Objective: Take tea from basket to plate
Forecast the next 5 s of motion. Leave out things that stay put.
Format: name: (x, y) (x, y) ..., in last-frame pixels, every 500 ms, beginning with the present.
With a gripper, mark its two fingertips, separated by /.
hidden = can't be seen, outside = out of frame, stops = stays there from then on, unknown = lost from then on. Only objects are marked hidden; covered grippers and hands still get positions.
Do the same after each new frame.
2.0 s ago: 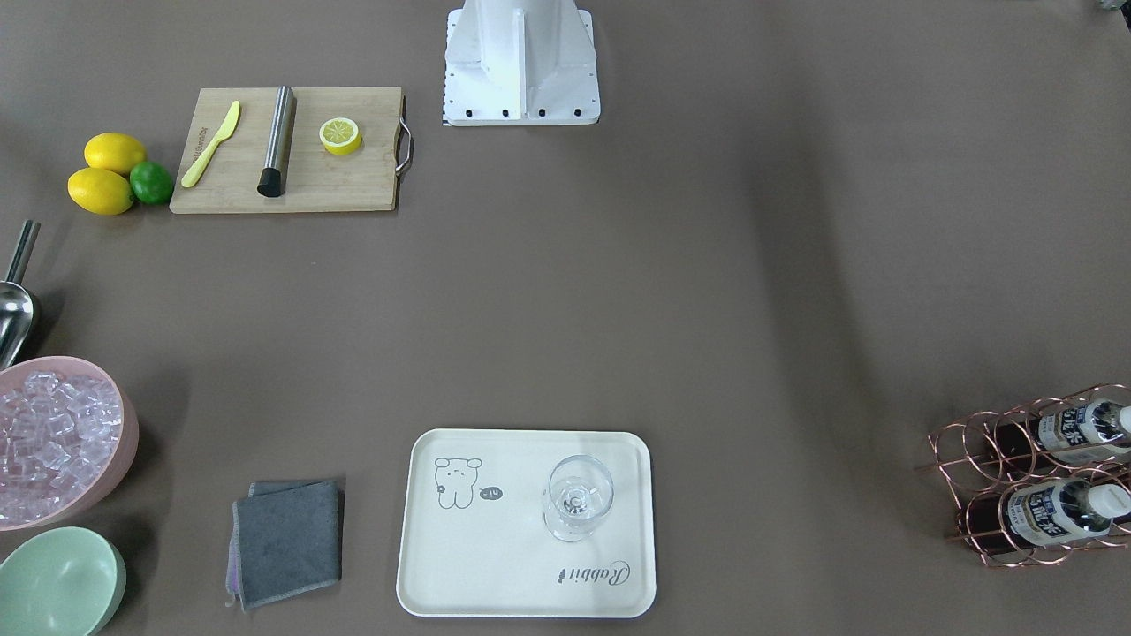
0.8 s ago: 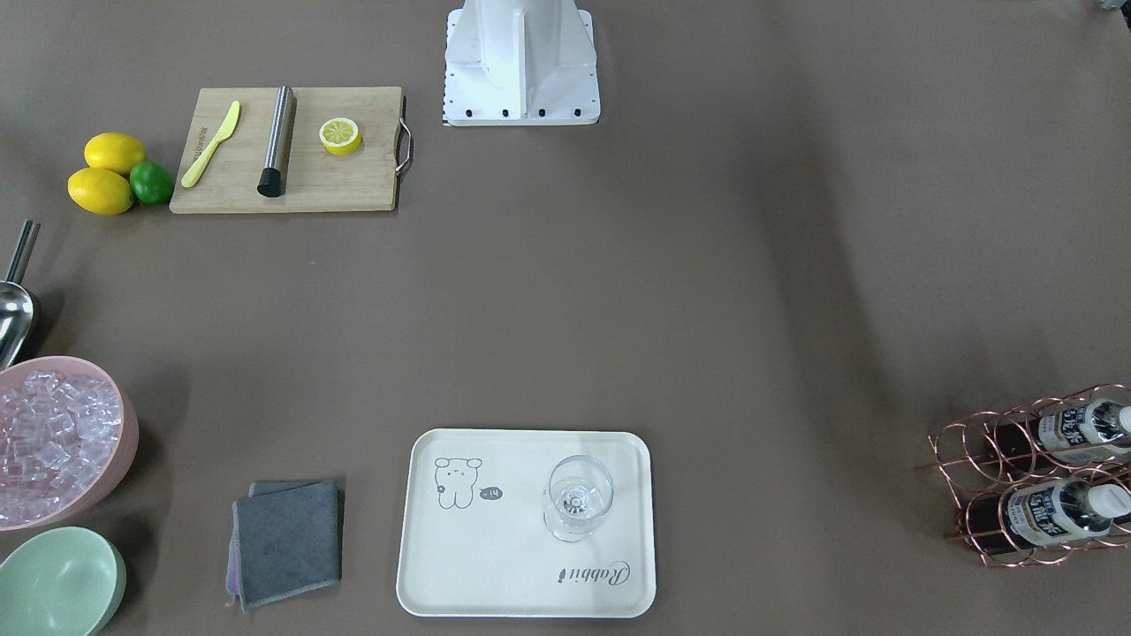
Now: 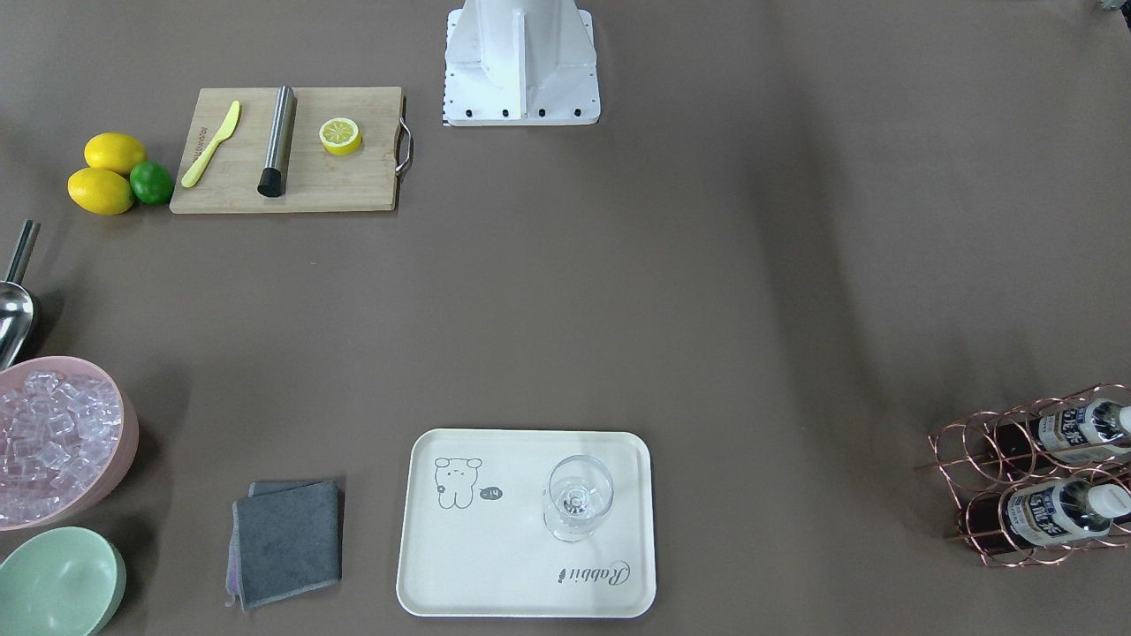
robot's right gripper: outside outside outside outside (13, 275)/outside (131, 261)/(71, 326) (232, 213)/(192, 284) (264, 182)/(226, 255) (347, 151)/(316, 219) (373, 137)/(347, 204) (372, 137)/(346, 204)

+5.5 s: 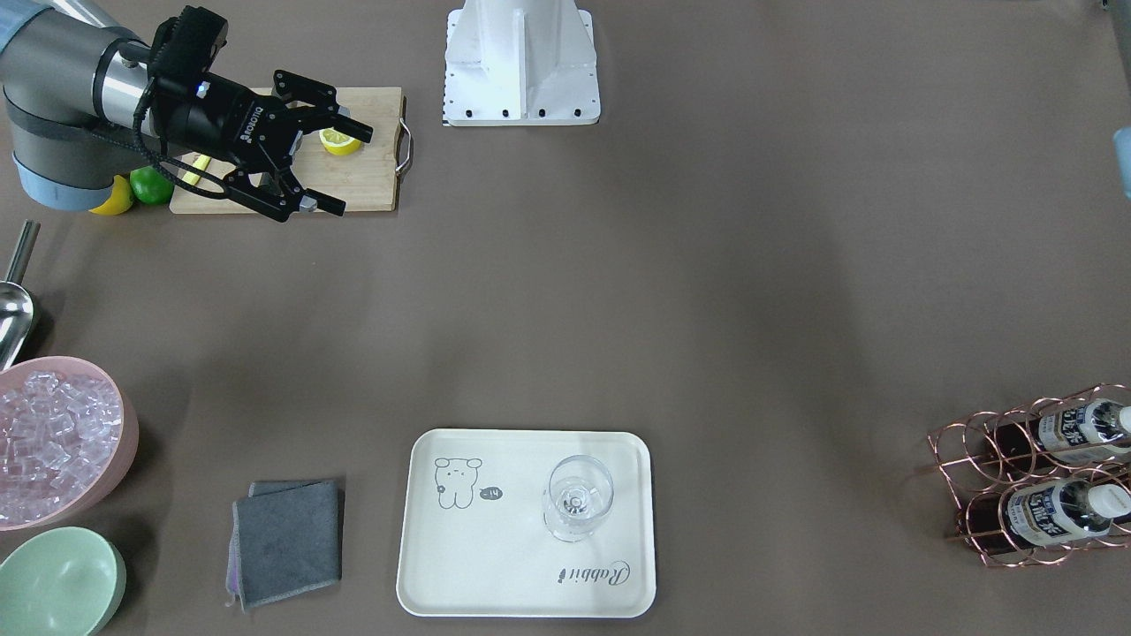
copper wire basket: (1046, 477) (1046, 472) (937, 403) (771, 301) (651, 253) (575, 256) (523, 256) stops
tea bottle with white cap: (1043, 514) (1045, 508) (919, 440) (726, 341) (591, 291) (512, 290) (456, 285) (446, 273) stops
tea bottle with white cap: (1066, 433) (1067, 425) (952, 359) (776, 262) (651, 216) (575, 221) (524, 222) (520, 217) stops
tea bottle with white cap: hidden hidden hidden (772, 270) (732, 272) (652, 276) (595, 279) stops
robot's left gripper: outside outside outside (846, 196)/(856, 209) (609, 149)/(613, 160) (534, 162)/(537, 173) (520, 159)/(522, 169) stops
robot's right gripper: (372, 139)/(346, 207) (372, 140)/(346, 207) (372, 139)/(346, 206) (371, 140)/(346, 207) (371, 142)/(345, 209) (368, 145)/(342, 211) (372, 157)/(347, 223) (394, 157)/(369, 222) (416, 161)/(392, 219) (439, 194)/(416, 249) (456, 213)/(433, 270)

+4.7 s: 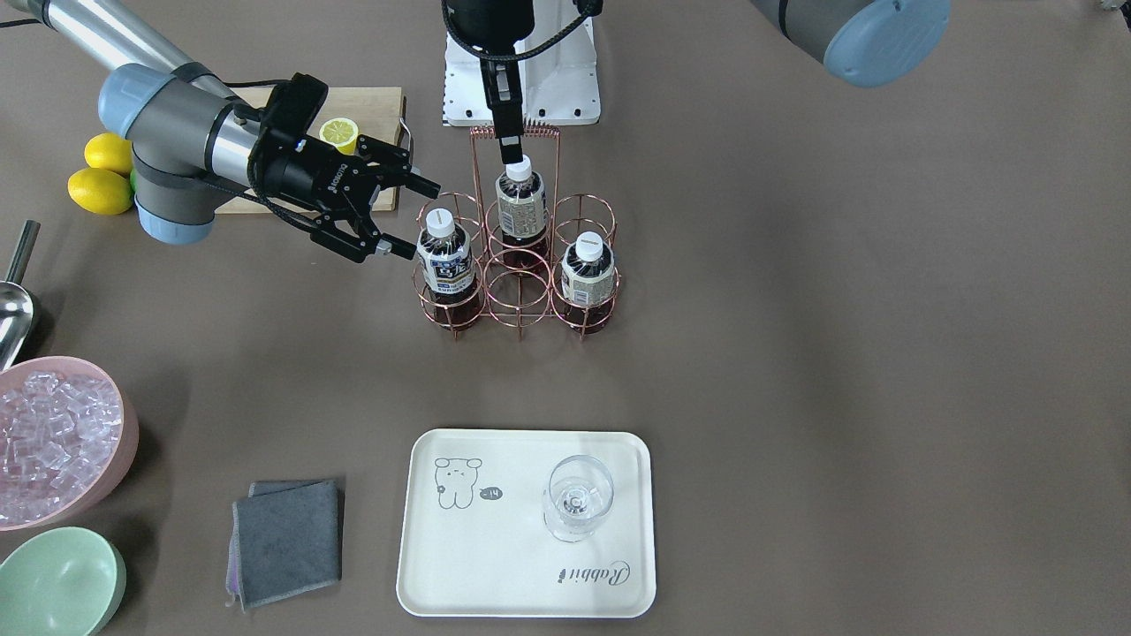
copper wire basket: (518, 253) (518, 253) (518, 252) (518, 251) (519, 250) (525, 245) (531, 239) (663, 280) (823, 330) (976, 390) (1074, 508)
tea bottle with white cap: (449, 267) (449, 267) (447, 259) (444, 247) (431, 251) (386, 304) (341, 358) (359, 417) (391, 478) (423, 528) (451, 501)
tea bottle with white cap: (520, 212) (520, 212) (521, 212) (523, 213) (527, 212) (534, 206) (541, 199) (670, 235) (827, 281) (978, 337) (1095, 454)
tea bottle with white cap: (587, 281) (587, 281) (588, 281) (589, 282) (592, 282) (601, 277) (610, 273) (747, 307) (912, 350) (1057, 387) hidden
robot's left gripper: (513, 154)/(515, 164) (516, 153)/(518, 163) (519, 154)/(520, 164) (521, 156)/(523, 167) (526, 159)/(527, 170) (532, 164)/(534, 174) (571, 147)/(573, 157) (735, 150)/(742, 161) (1059, 263)/(1075, 279) outside outside
robot's right gripper: (447, 205)/(424, 261) (462, 217)/(441, 270) (461, 233)/(452, 258) (458, 218)/(450, 240) (440, 163)/(428, 189) (397, 124)/(379, 154) (334, 309)/(305, 343) (340, 499)/(304, 533) (417, 519)/(386, 547) (456, 491)/(429, 516) (468, 478)/(442, 501)

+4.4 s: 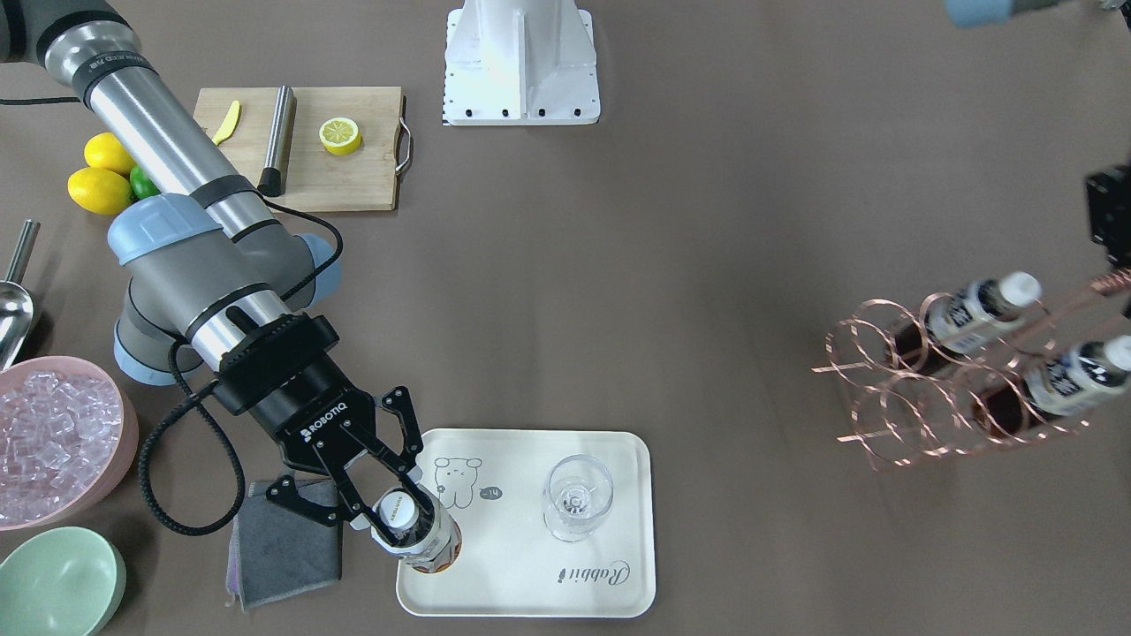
copper wire basket: (963, 375) (1062, 493) (1096, 534) stops
tea bottle with white cap: (419, 532) (448, 504) (459, 496) stops
tea bottle with white cap: (963, 322) (1080, 439) (1120, 479) stops
robot's right gripper: (453, 495)/(425, 519) (467, 479)/(441, 502) (467, 478)/(441, 501) (480, 452)/(420, 506) (474, 420)/(404, 488) (384, 436)/(311, 509) (258, 444)/(179, 502) (170, 424)/(96, 465) (61, 363)/outside outside outside

